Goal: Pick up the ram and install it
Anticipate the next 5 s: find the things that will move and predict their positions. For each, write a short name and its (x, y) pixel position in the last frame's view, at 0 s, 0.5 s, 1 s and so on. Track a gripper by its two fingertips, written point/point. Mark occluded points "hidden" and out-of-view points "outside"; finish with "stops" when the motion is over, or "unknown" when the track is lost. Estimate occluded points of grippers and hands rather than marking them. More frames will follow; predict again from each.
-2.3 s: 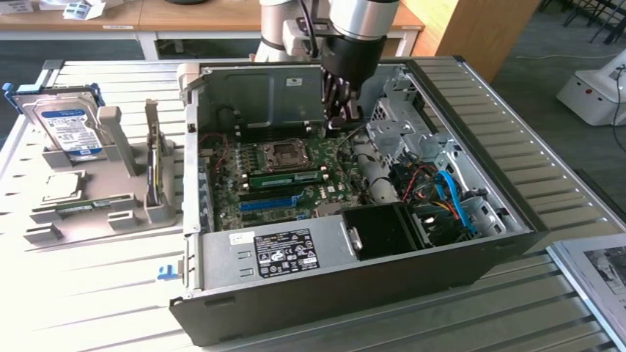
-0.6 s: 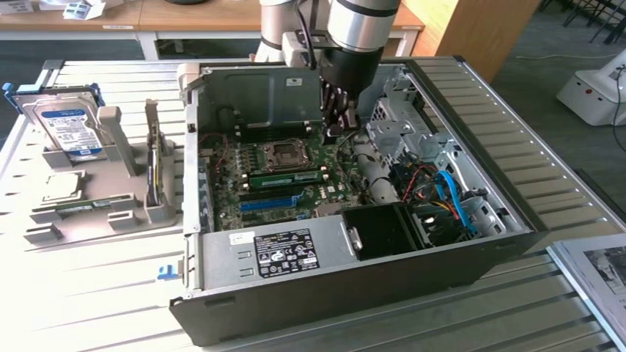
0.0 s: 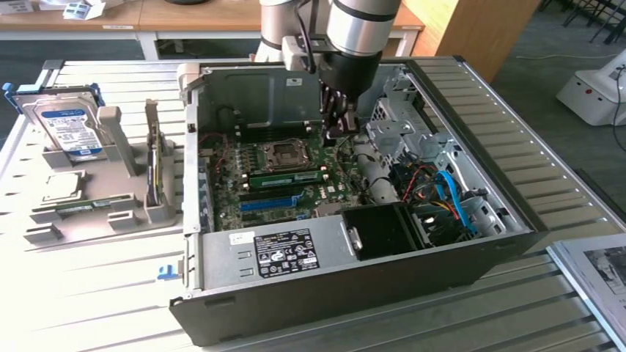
black robot gripper: (330, 146)/(329, 141) (329, 147)/(328, 142) (329, 149)/(328, 144) (328, 151)/(327, 146) (328, 152)/(327, 147) (328, 154)/(327, 149) (327, 155)/(326, 150) (326, 158)/(325, 154) (326, 163)/(325, 158) stops

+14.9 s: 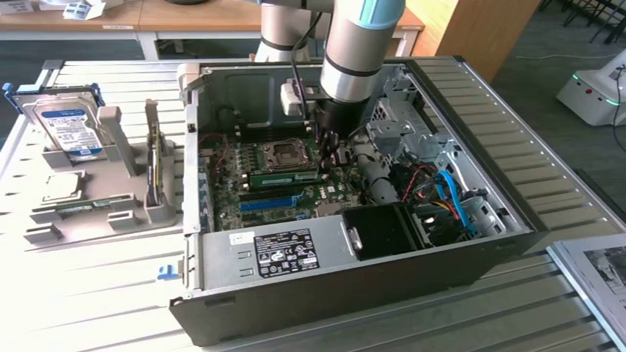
black robot gripper: (323, 174)/(322, 169) (323, 172)/(322, 167) (324, 169)/(323, 164) (325, 167)/(324, 163) (325, 166)/(324, 161) (325, 166)/(324, 161) (322, 166)/(321, 162) (317, 167)/(316, 162) (311, 168)/(310, 163) (305, 168)/(304, 164) (298, 169)/(297, 164)

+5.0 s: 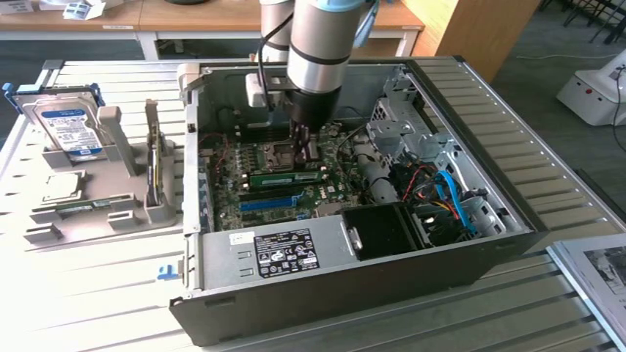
black robot gripper: (298, 169)/(297, 164) (293, 170)/(292, 165) (287, 171)/(286, 166) (281, 171)/(280, 166) (276, 172)/(275, 167) (274, 172)/(273, 167) stops

